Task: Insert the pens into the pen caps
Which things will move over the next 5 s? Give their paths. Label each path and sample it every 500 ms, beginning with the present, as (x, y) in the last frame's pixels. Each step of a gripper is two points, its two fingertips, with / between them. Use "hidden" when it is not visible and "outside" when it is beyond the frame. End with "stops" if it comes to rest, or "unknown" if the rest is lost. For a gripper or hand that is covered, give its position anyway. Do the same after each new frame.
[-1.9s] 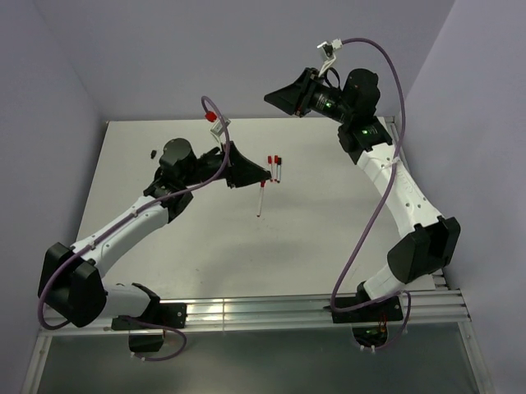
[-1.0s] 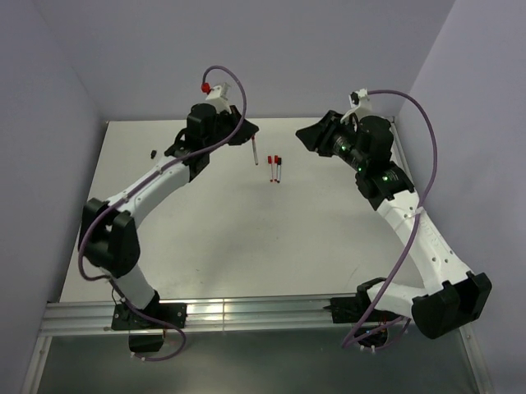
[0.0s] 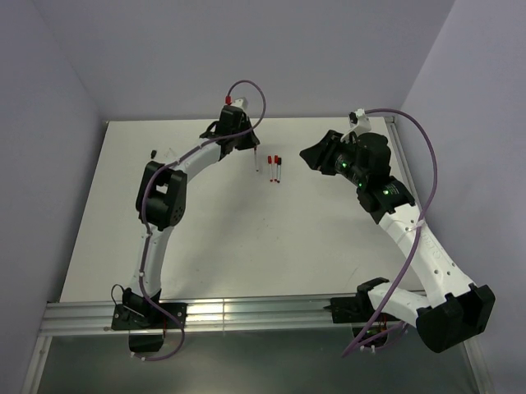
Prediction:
white pen with red cap: (256, 158) (261, 165) (262, 167) stops
robot's left gripper: (256, 143)/(258, 143) (261, 151)/(263, 150) (260, 151)/(264, 151) (251, 151)/(260, 149) (178, 118)/(187, 111) (161, 140)/(168, 135) (164, 145)/(171, 141) (168, 151)/(174, 147) (169, 150)/(175, 146) (171, 153)/(176, 150) (174, 154)/(174, 154)

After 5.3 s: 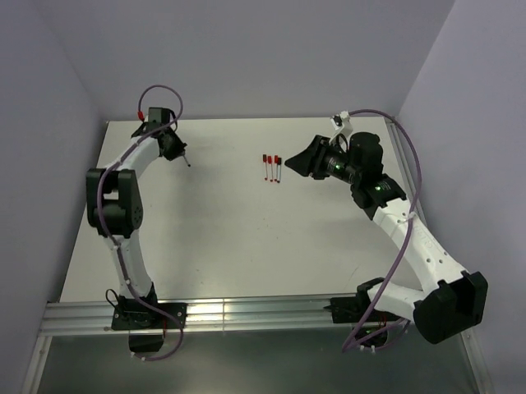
white pen with black end: (184, 157) (218, 142) (235, 147) (245, 150) (252, 151) (256, 152) (258, 152) (260, 157) (260, 160) (262, 165) (268, 173)
robot's left gripper: (182, 153)/(182, 153) (215, 134)/(215, 134) (233, 138)/(233, 138) (246, 143)/(246, 143) (252, 144)/(252, 144) (256, 142)/(256, 142) (257, 143)/(257, 143) (259, 148)/(259, 148) (256, 150)/(256, 150) (231, 142)/(237, 140) (163, 132)/(172, 127)
robot's right gripper: (286, 162)/(294, 163) (252, 167)/(259, 168) (243, 162)/(249, 162) (242, 159)/(247, 160) (244, 157)/(248, 157) (244, 157)/(247, 157) (246, 157)/(246, 158) (250, 163)/(251, 163) (250, 166)/(251, 166) (252, 172)/(253, 172) (258, 178)/(259, 178)

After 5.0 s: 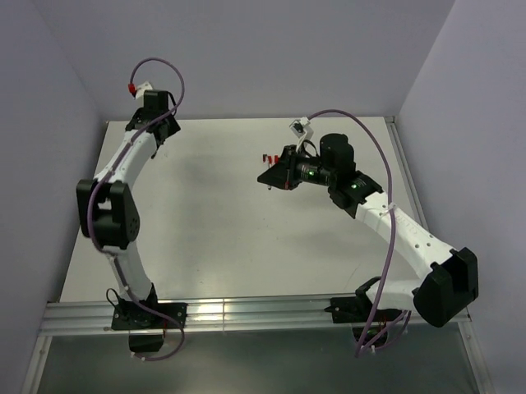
black pen cap: (154, 154) (154, 154) (154, 154) (154, 154) (154, 154) (154, 154) (169, 133) (215, 121) (250, 126) (256, 133) (257, 136)
robot's left gripper: (162, 132)/(171, 127) (140, 145)/(151, 142) (147, 155)/(158, 151) (146, 152)/(157, 148) (147, 154)/(156, 151) (150, 153)/(155, 152) (167, 152)/(167, 152) (210, 92)/(210, 92) (254, 116)/(254, 116) (255, 122)/(255, 122) (255, 133)/(255, 133)
robot's right gripper: (258, 178)/(259, 178) (260, 181)/(260, 180) (260, 181)/(261, 181) (260, 181)/(261, 181) (260, 181)/(261, 181) (260, 183)/(261, 183) (260, 184)/(261, 184) (252, 185)/(253, 184) (247, 185)/(247, 185) (248, 183)/(248, 182) (248, 178)/(249, 178)

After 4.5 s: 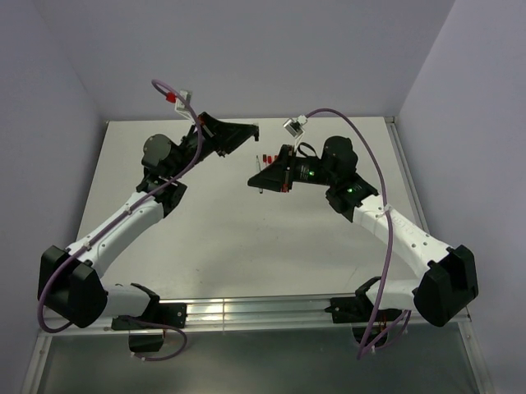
white pen with black end: (259, 174) (259, 172) (260, 171) (260, 170) (260, 169) (261, 169) (264, 167) (268, 170) (270, 181) (273, 187) (272, 189)
black pen cap: (256, 134) (257, 137) (257, 139) (258, 141) (259, 143) (261, 145) (265, 147) (268, 151) (270, 163) (273, 169) (271, 171)
robot's left gripper: (255, 126)/(255, 126) (255, 132)/(255, 132) (255, 133)/(255, 133) (258, 134)/(258, 134) (259, 135)/(259, 135) (261, 139)/(261, 139) (265, 141)/(265, 141) (269, 146)/(269, 146) (272, 160)/(272, 160) (275, 165)/(275, 166) (271, 168)/(271, 168)
robot's right gripper: (248, 181)/(249, 181) (248, 178)/(249, 177) (248, 177)/(249, 177) (248, 177)/(249, 177) (249, 176)/(249, 176) (250, 176)/(250, 176) (253, 173)/(254, 173) (257, 175)/(257, 175) (259, 186)/(260, 186) (262, 192)/(263, 192) (262, 193)/(263, 193)

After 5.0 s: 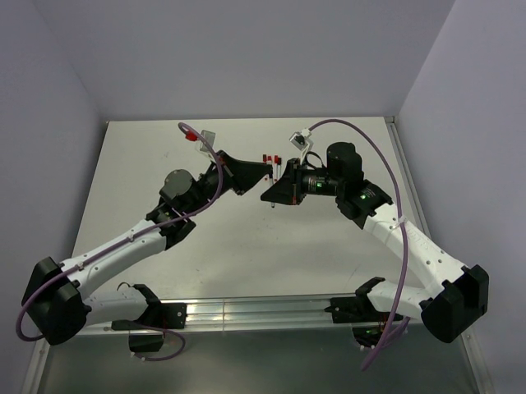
white pen with black end: (272, 190) (272, 194) (270, 193) (267, 190) (266, 190) (261, 185) (249, 146) (248, 159) (252, 166) (256, 169) (259, 167)
black pen cap: (270, 171) (268, 176) (266, 176) (263, 173) (261, 172) (257, 167) (246, 130) (248, 146) (252, 154) (255, 157) (259, 157)
robot's left gripper: (271, 168)/(271, 168) (267, 174)/(267, 174) (266, 173)/(266, 173) (262, 170)/(263, 170) (261, 169)/(262, 170) (259, 166)/(259, 166) (242, 120)/(243, 120) (248, 142)/(248, 142) (252, 151)/(253, 151) (251, 152)/(257, 151) (249, 149)/(256, 148)
robot's right gripper: (262, 194)/(263, 193) (263, 198)/(264, 197) (261, 199)/(261, 199) (258, 196)/(258, 196) (257, 196)/(257, 195) (254, 192)/(257, 186) (259, 188)/(266, 177) (272, 163)/(284, 157) (275, 161)/(287, 155) stops

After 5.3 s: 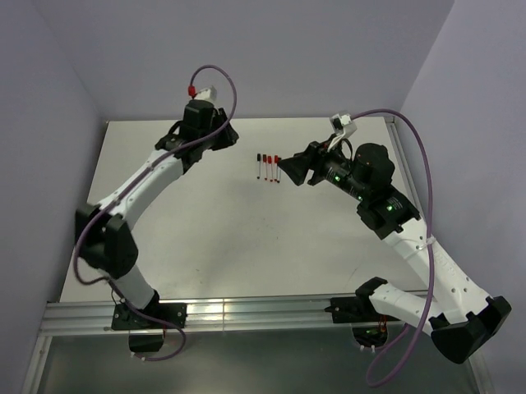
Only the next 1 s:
robot's left gripper: (230, 138)/(237, 136) (186, 155)/(205, 154) (181, 175)/(200, 175)
robot's right gripper: (279, 161)/(294, 155) (284, 162)/(304, 157) (289, 170)/(310, 168)

